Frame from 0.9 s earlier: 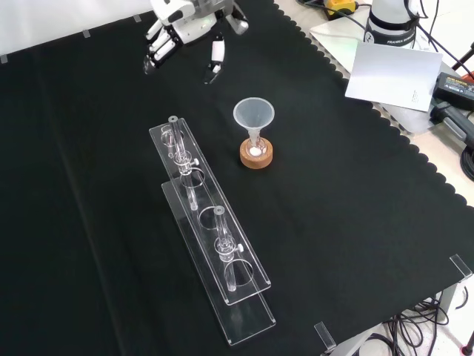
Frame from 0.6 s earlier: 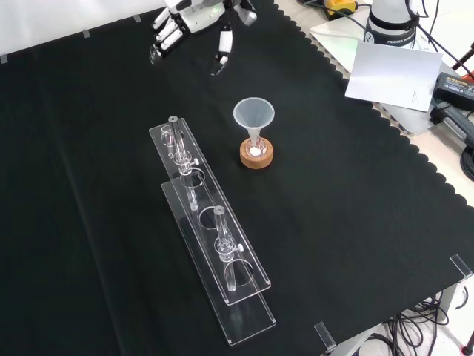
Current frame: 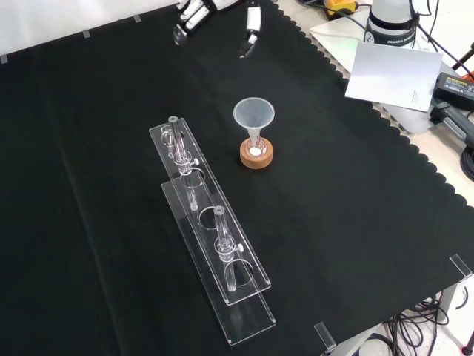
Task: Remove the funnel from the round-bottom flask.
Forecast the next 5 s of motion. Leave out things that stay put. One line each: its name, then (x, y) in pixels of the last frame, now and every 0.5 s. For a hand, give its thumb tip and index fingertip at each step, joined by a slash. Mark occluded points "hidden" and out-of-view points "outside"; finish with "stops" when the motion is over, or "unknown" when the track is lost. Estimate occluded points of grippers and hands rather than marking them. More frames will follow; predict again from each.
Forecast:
white robot hand: (243, 56)/(179, 42) (278, 64)/(215, 57) (291, 77)/(224, 74) (293, 90)/(226, 93) (294, 102)/(228, 109) (294, 107)/(228, 115) (295, 112)/(229, 121) (291, 116)/(228, 127) (288, 121)/(226, 132) (285, 120)/(227, 130) (282, 119)/(228, 125)

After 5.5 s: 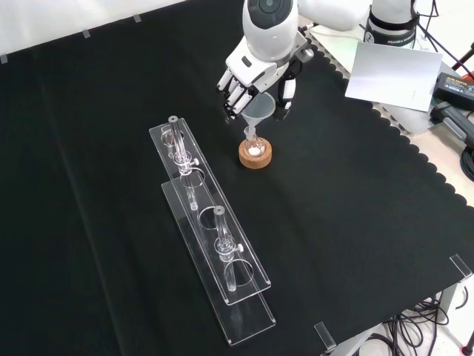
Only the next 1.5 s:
translucent plastic funnel: (256, 111) (258, 97) (260, 83) (262, 69)
white robot hand: (278, 117)/(229, 121) (281, 105)/(229, 106) (284, 92)/(230, 91) (287, 79)/(230, 76)

